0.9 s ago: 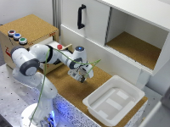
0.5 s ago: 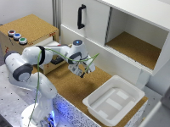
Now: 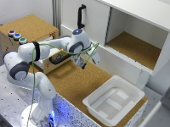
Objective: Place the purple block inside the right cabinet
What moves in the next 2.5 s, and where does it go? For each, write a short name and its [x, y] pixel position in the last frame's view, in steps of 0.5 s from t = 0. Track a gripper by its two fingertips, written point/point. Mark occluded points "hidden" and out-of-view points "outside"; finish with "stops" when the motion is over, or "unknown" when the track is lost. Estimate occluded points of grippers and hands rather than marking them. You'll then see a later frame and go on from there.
gripper: [95, 60]/[93, 58] [105, 53]/[103, 51] [121, 52]/[118, 50] [128, 51]/[125, 49] [132, 51]/[128, 49] [131, 51]/[123, 46]

